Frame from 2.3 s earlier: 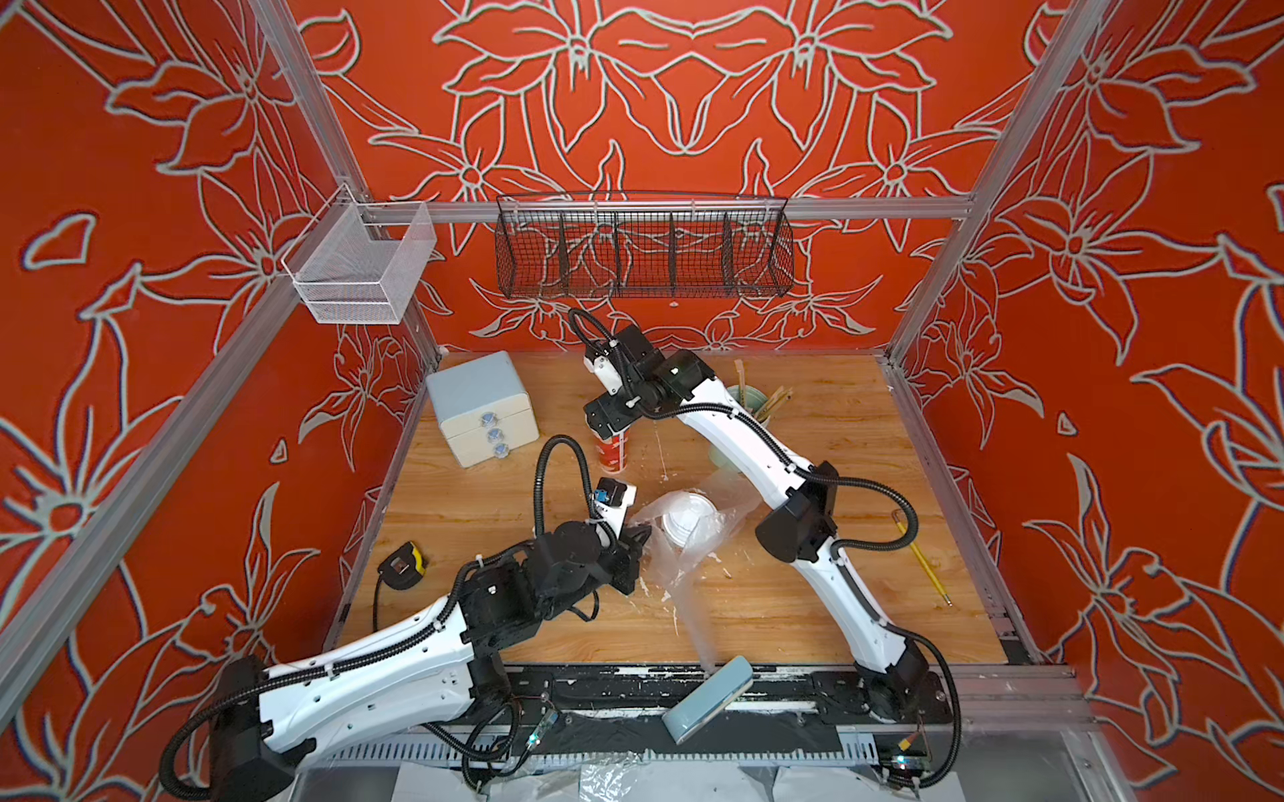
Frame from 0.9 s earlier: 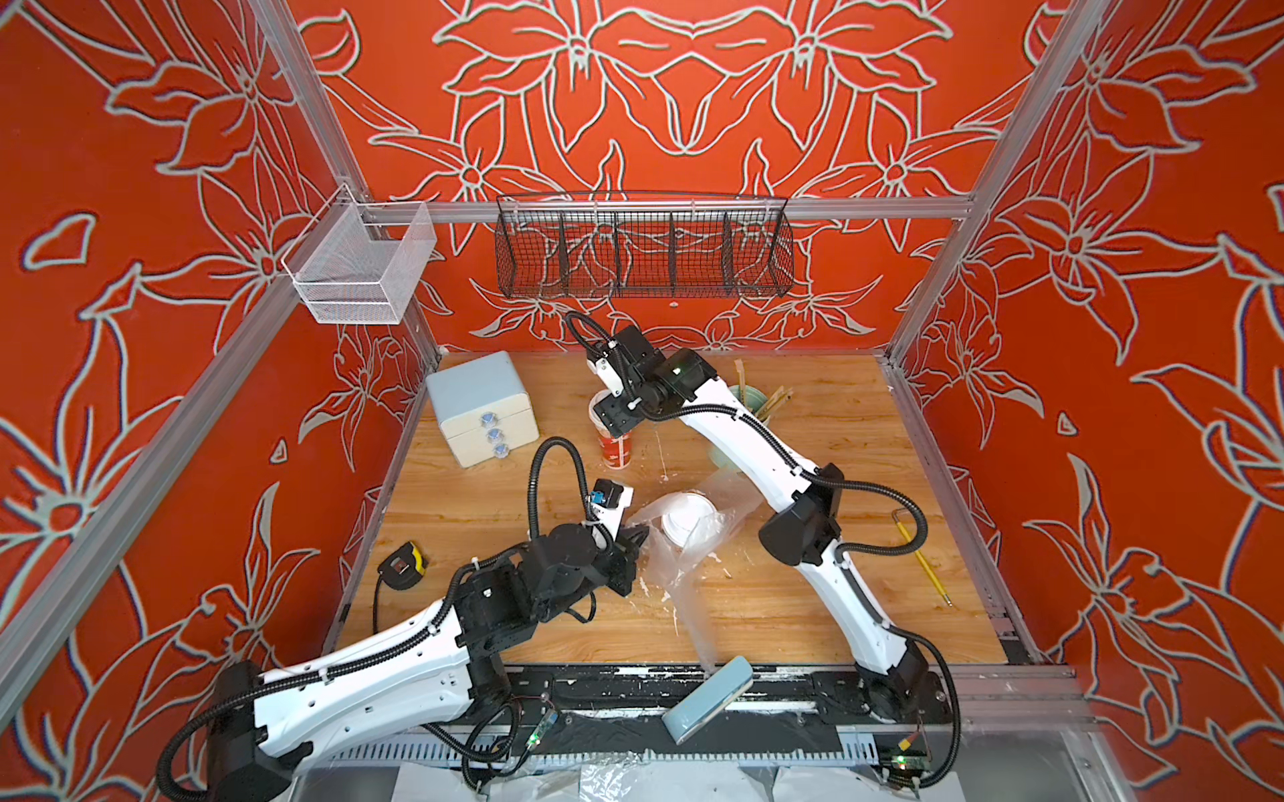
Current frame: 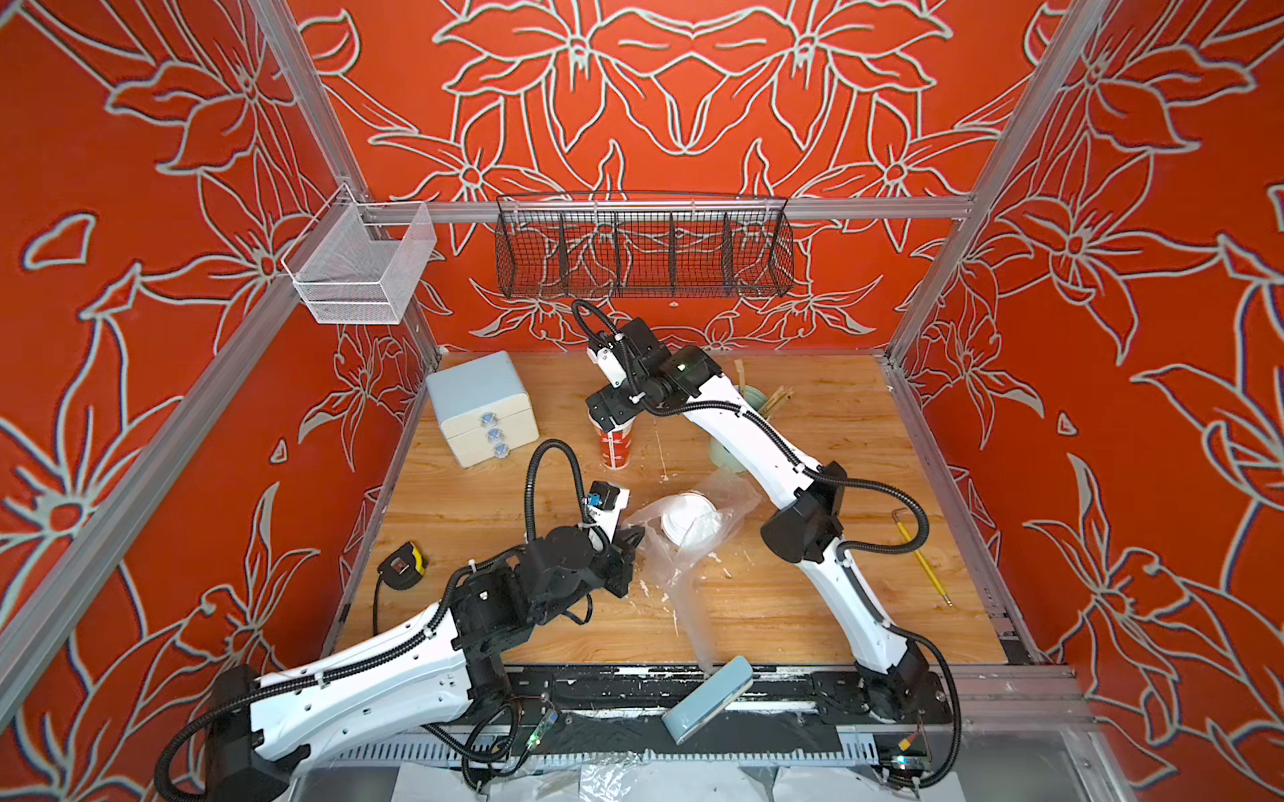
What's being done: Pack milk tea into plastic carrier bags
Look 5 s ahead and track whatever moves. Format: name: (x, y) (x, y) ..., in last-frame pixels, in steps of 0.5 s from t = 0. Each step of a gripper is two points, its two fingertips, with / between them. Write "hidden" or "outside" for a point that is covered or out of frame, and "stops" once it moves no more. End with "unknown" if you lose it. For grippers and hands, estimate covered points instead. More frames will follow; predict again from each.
red milk tea cup with white lid: (612, 439) (612, 439) (612, 439) (616, 437) (623, 441) (633, 430) (653, 410) (678, 409) (698, 431) (712, 467) (711, 492)
right gripper: (592, 411)/(612, 429) (592, 411)/(612, 429) (592, 409)/(612, 429) (596, 409)/(616, 429) (602, 413)/(622, 433) (613, 400)/(633, 422) (640, 380)/(662, 408) (671, 382)/(698, 413) (697, 403)/(729, 435) (718, 435)/(754, 466) (717, 457)/(754, 485)

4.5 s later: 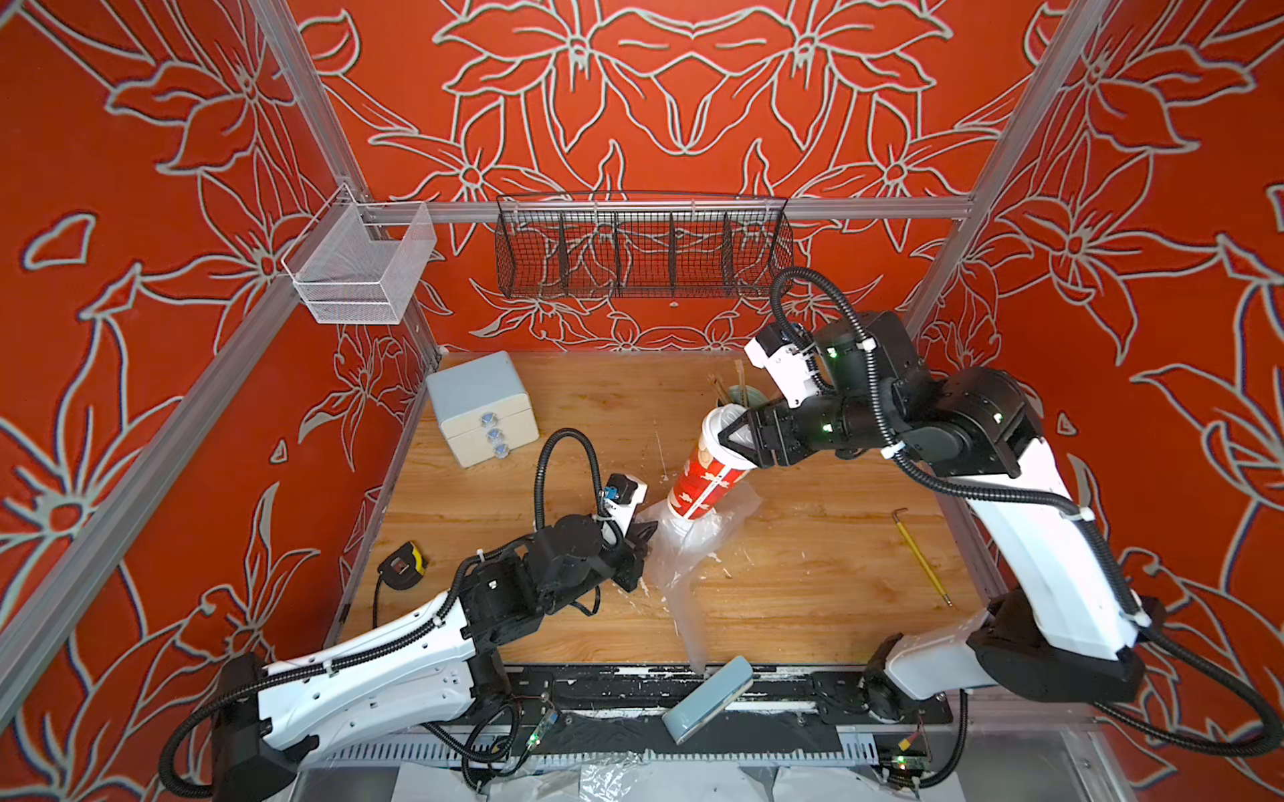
red milk tea cup with white lid: (712, 465) (711, 491) (706, 507) (700, 527) (687, 546) (681, 531) (672, 541) (664, 554) (659, 559) (655, 562) (650, 565)
clear plastic carrier bag: (692, 549) (692, 549) (692, 552) (692, 557) (687, 563) (681, 560) (677, 559) (673, 559) (669, 559) stops
right gripper: (718, 433)/(754, 465) (717, 455)/(754, 484) (712, 468)/(750, 495) (700, 482)/(738, 504) (681, 502)/(718, 518) (674, 498)/(711, 519) (667, 511)/(702, 535) (660, 525)/(693, 551) (654, 536)/(684, 562) (648, 544)/(676, 570) (642, 553)/(669, 579)

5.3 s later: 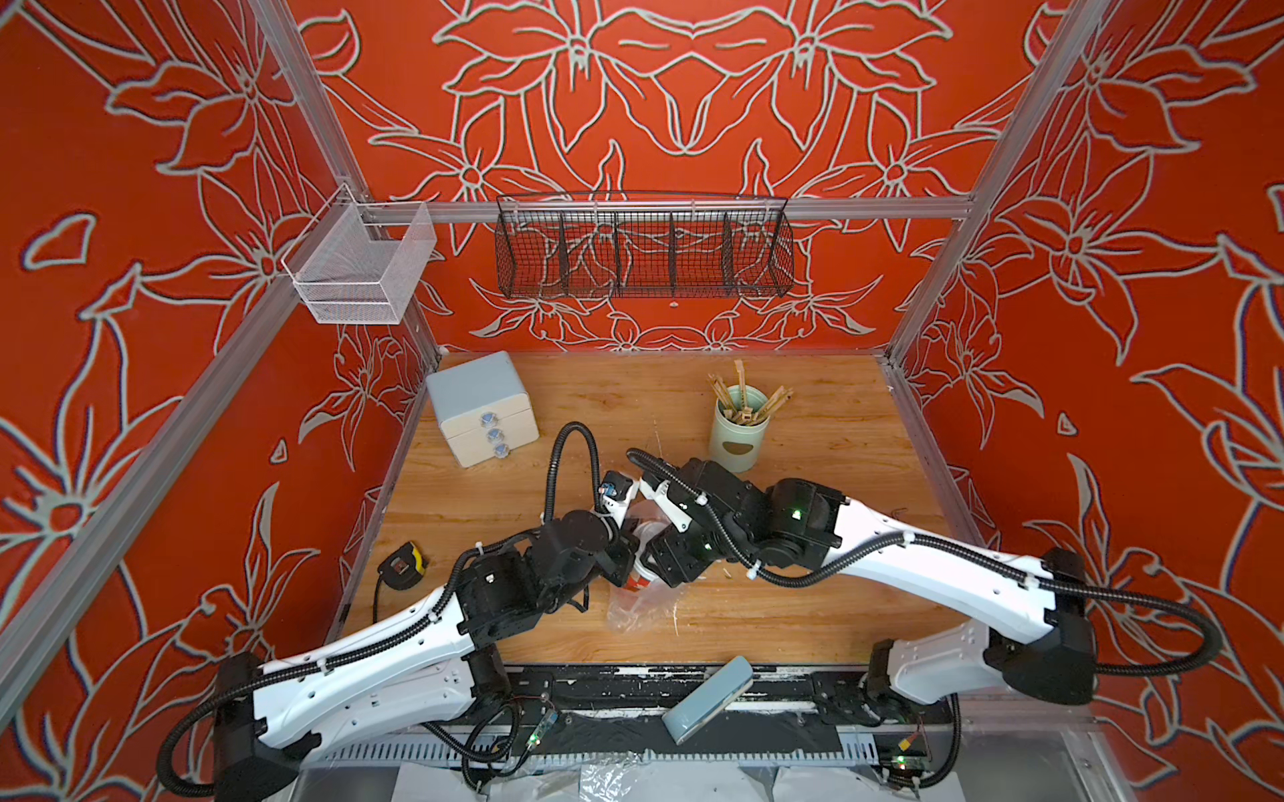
red milk tea cup with white lid: (644, 563) (666, 587) (666, 587) (666, 587) (666, 587) (669, 585) (673, 574) (679, 564) (685, 558) (673, 557) (666, 558)
clear plastic carrier bag: (660, 555) (670, 561) (670, 560) (670, 559) (670, 559) (670, 558) (671, 549) (674, 541) stops
right gripper: (640, 555)/(666, 583) (638, 561)/(668, 589) (668, 535)/(704, 571) (690, 567)/(720, 595) (697, 579)/(720, 603) (699, 568)/(714, 594) (701, 533)/(713, 561) (706, 508)/(718, 536) (719, 494)/(729, 521) (731, 499)/(738, 523) (729, 504)/(737, 525)

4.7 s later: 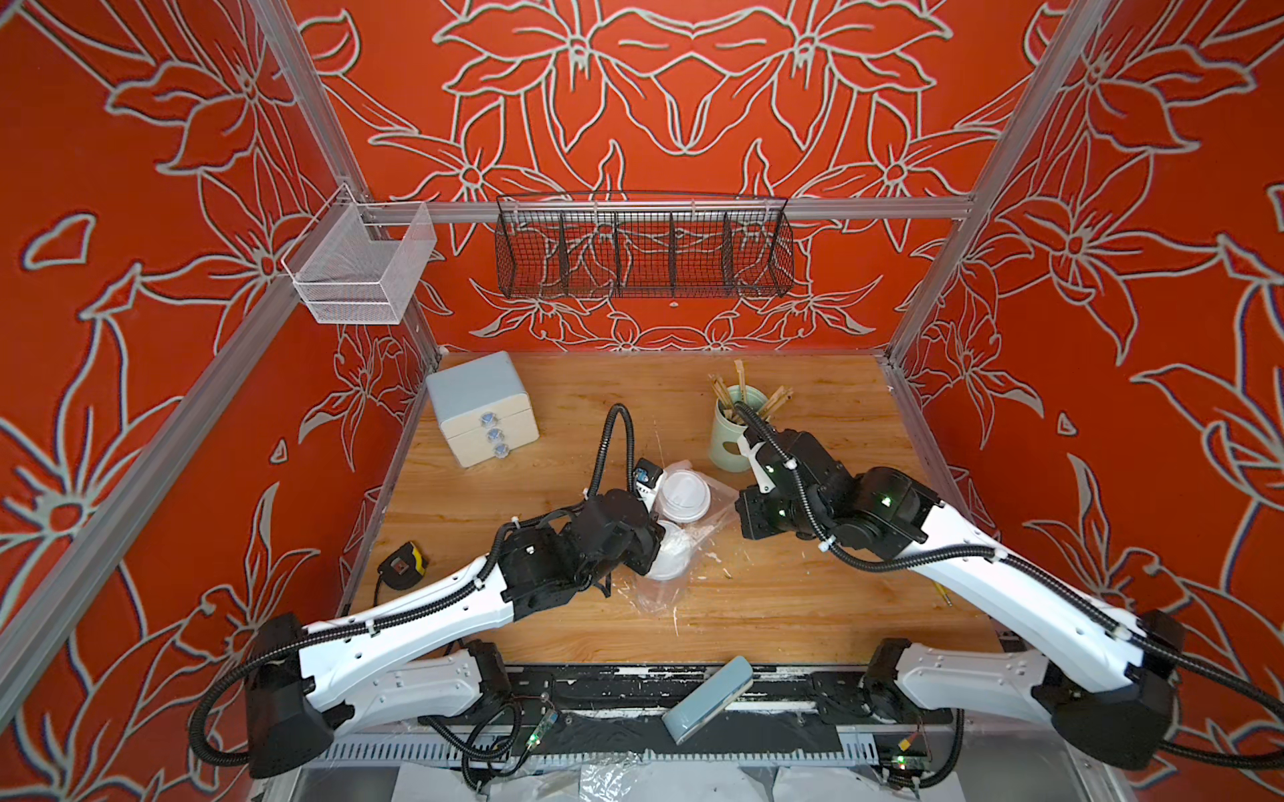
straw in brown paper wrapper: (744, 423) (744, 423) hidden hidden (744, 423) (744, 423) (744, 423) (742, 423) (744, 411) (754, 389) (765, 373)
left gripper: (660, 525)/(664, 531) (652, 507)/(656, 513) (652, 503)/(656, 509) stops
right gripper: (736, 503)/(742, 527) (722, 505)/(732, 523) (718, 471)/(730, 493) (728, 415)/(736, 433) (728, 408)/(736, 422) (731, 411)/(738, 421) (734, 412)/(740, 419) (732, 409)/(738, 415) (751, 391)/(755, 398) (782, 363)/(786, 370) (809, 340)/(813, 348)

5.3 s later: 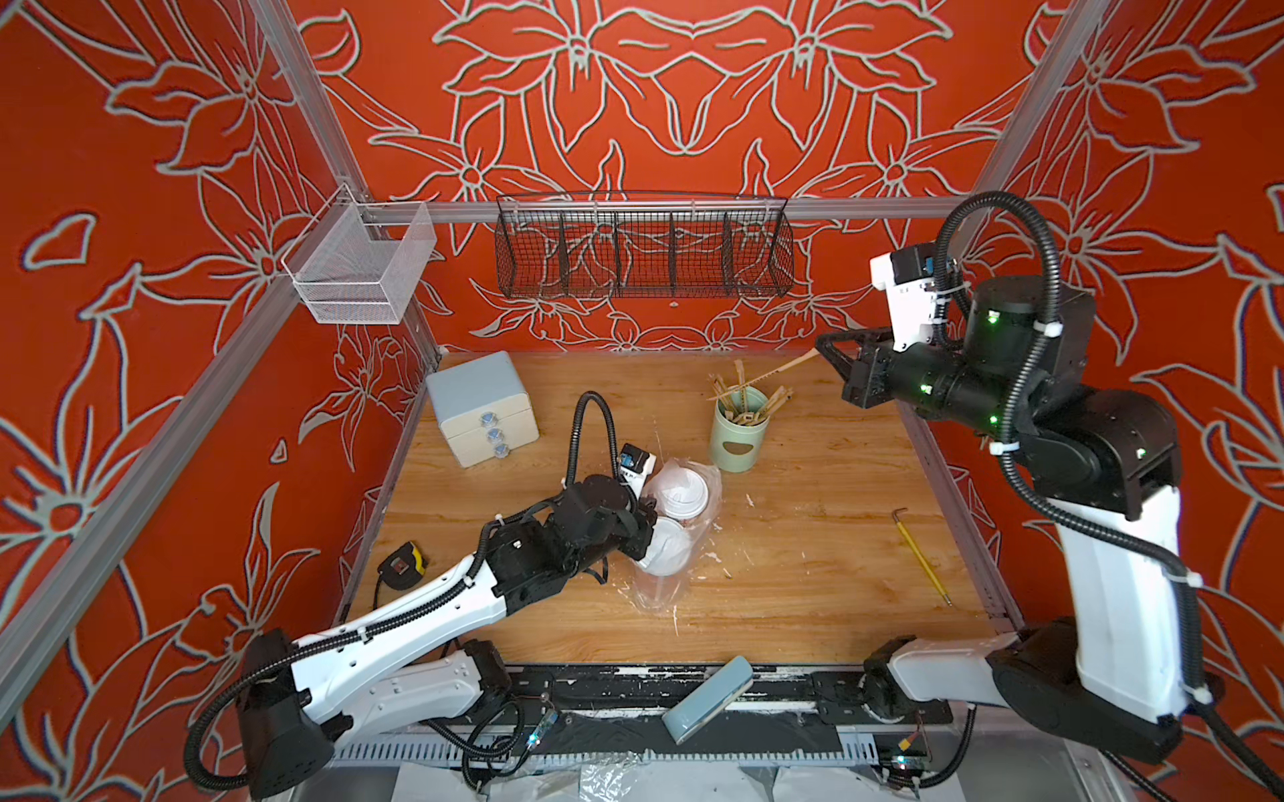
straw in brown paper wrapper: (762, 375) (750, 409) (738, 442) (727, 472) (721, 481) (721, 477) (728, 491) (721, 489) (729, 494) (723, 502) (714, 508)
right gripper: (815, 343)/(819, 349) (801, 374)/(804, 380) (787, 406)/(790, 412) (775, 435)/(777, 441) (766, 447)/(768, 453) (758, 442)/(760, 448) (764, 456)/(766, 462) (754, 461)/(756, 467) (766, 464)/(769, 470) (750, 469)/(752, 475) (738, 480)/(742, 486)

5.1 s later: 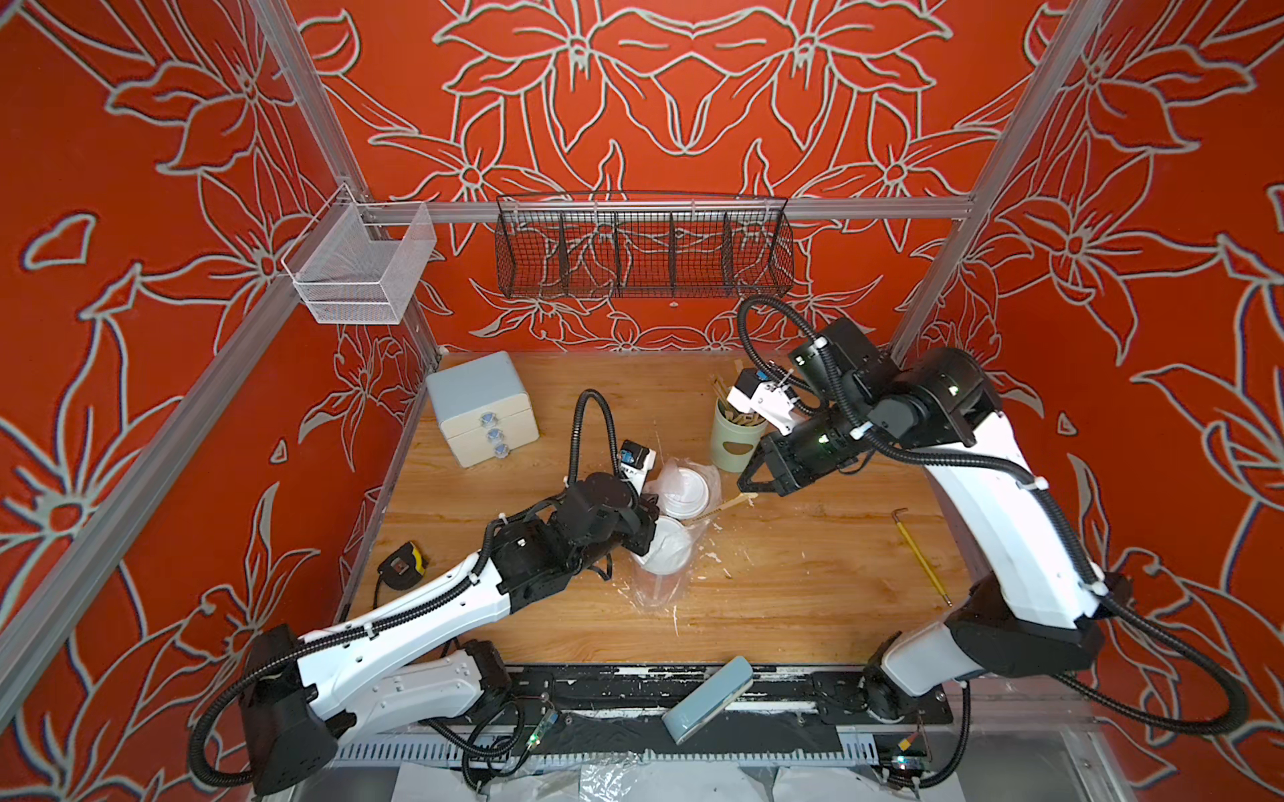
straw in brown paper wrapper: (712, 509) (697, 513) (686, 515) hidden hidden hidden hidden hidden hidden hidden hidden
right gripper: (736, 483)/(740, 489) (708, 484)/(714, 490) (685, 483)/(693, 489) (686, 453)/(700, 463) (758, 411)/(768, 425) (780, 385)/(789, 397) (774, 378)/(785, 389) stops

